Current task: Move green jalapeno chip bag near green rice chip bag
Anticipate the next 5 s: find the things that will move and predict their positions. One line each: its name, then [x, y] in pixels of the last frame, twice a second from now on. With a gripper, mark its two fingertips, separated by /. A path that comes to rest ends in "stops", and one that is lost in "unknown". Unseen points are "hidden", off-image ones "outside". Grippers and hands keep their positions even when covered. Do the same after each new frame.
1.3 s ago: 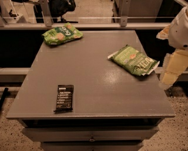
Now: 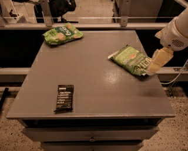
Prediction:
green jalapeno chip bag: [133, 61] [132, 60] [131, 58] [129, 56] [129, 50] [129, 51] [122, 49] [111, 45] [100, 38] [93, 31] [92, 29]
robot gripper: [149, 74]/[155, 35] [143, 71]/[148, 42] [137, 68]/[142, 49] [134, 64]/[136, 54] [137, 54]/[137, 51] [136, 55]/[136, 51] [129, 53]/[130, 49] [117, 49]/[118, 45] [105, 42]/[106, 38] [98, 35]/[99, 32] [95, 33]/[97, 30]

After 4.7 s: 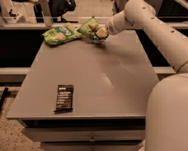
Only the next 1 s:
robot gripper: [96, 34]/[98, 31] [94, 34]/[96, 29] [90, 37]/[96, 27]

